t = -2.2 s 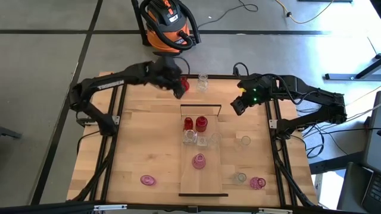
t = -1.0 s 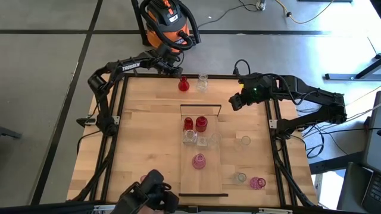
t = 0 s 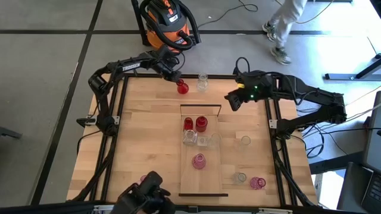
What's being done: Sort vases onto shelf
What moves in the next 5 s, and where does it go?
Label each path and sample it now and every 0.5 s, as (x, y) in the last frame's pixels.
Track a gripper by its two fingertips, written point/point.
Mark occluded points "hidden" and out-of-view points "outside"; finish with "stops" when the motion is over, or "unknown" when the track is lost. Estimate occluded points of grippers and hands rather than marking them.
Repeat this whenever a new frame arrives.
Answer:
round red glass vase: (182, 87) (183, 86) (187, 95) (189, 98) (190, 100) (190, 100) (189, 100) (189, 99) (194, 102) (195, 94) (215, 88)
robot's left gripper: (180, 83)/(180, 83) (177, 81)/(177, 81) (181, 90)/(181, 90) (186, 92)/(186, 92) (186, 94)/(186, 94) (186, 94)/(186, 94) (186, 93)/(186, 93) (186, 89)/(186, 90) (182, 77)/(183, 77) (178, 68)/(178, 68) (178, 67)/(178, 68)
robot's right gripper: (225, 97)/(228, 95) (205, 99)/(209, 88) (192, 101)/(194, 89) (185, 102)/(186, 90) (187, 103)/(188, 95) (187, 102)/(187, 95) (185, 100)/(186, 96) (186, 100)/(187, 96) (192, 104)/(192, 100) (189, 95)/(190, 92) (212, 79)/(213, 76)

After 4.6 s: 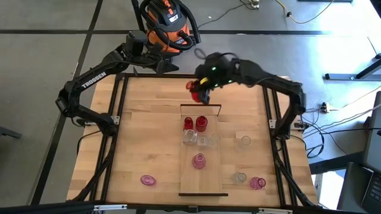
round red glass vase: (195, 93) (220, 87) (226, 110) (224, 118) (221, 122) (216, 124) (213, 125) stops
robot's right gripper: (191, 90)/(192, 87) (219, 80)/(220, 77) (228, 104)/(228, 102) (224, 115)/(225, 113) (220, 119)/(220, 116) (215, 122)/(215, 119) (212, 124)/(212, 121) stops

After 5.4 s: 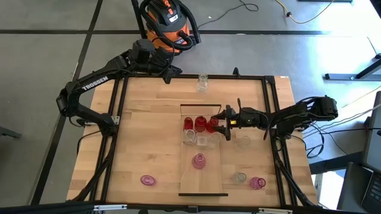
robot's left gripper: (181, 70)/(182, 72) (181, 70)/(182, 72) (180, 72)/(181, 73) (174, 84)/(175, 86) (146, 129)/(146, 130) (140, 171)/(140, 173) (145, 179)/(145, 183) (150, 172)/(150, 180) stops
robot's right gripper: (210, 127)/(211, 118) (211, 125)/(211, 116) (215, 105)/(213, 102) (227, 103)/(222, 99) (241, 109)/(243, 101) (235, 117)/(237, 111) stops

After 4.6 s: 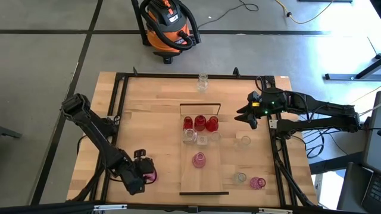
oval pink glass vase: (149, 177) (151, 179) (153, 172) (162, 166) (176, 161) (183, 159) (186, 157) stops
robot's left gripper: (150, 170)/(150, 178) (151, 174)/(151, 182) (152, 172)/(152, 178) (162, 164)/(160, 170) (177, 156)/(174, 161) (181, 155)/(177, 159) (182, 154)/(178, 158) (187, 158)/(183, 163) (189, 157)/(184, 162) stops
robot's right gripper: (235, 118)/(237, 113) (235, 118)/(237, 113) (235, 118)/(237, 113) (235, 119)/(237, 114) (236, 123)/(238, 118) (237, 123)/(238, 118) (237, 125)/(239, 119) stops

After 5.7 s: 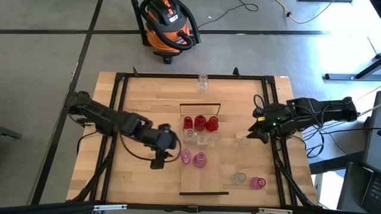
robot's left gripper: (174, 150)/(173, 156) (162, 150)/(163, 154) (160, 147)/(161, 152) (158, 151)/(159, 156) (159, 149)/(159, 154) (159, 147)/(160, 152) (160, 147)/(161, 152) (158, 152)/(159, 157) (157, 156)/(156, 161) stops
robot's right gripper: (247, 137)/(248, 132) (250, 159)/(250, 152) (240, 178)/(244, 171) (240, 175)/(242, 173) (233, 165)/(233, 165) (223, 168)/(223, 168) (212, 175)/(212, 175) (203, 179)/(203, 179) (201, 179)/(201, 179) (203, 178)/(203, 178) (204, 178)/(205, 178)

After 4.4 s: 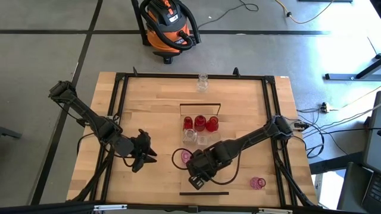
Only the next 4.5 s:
robot's left gripper: (157, 156)/(156, 161) (157, 155)/(157, 161) (157, 155)/(157, 160) (157, 155)/(157, 160) (157, 155)/(157, 160) (158, 153)/(158, 159) (160, 152)/(160, 157) (162, 148)/(162, 153) (169, 145)/(168, 151) (180, 105)/(180, 107)
robot's right gripper: (204, 178)/(204, 178) (205, 179)/(205, 178) (204, 179)/(205, 178) (203, 179)/(204, 178) (201, 180)/(205, 176) (201, 181)/(204, 178) (204, 177)/(208, 174) (203, 162)/(207, 159) (202, 143)/(206, 139) (218, 116)/(221, 112)

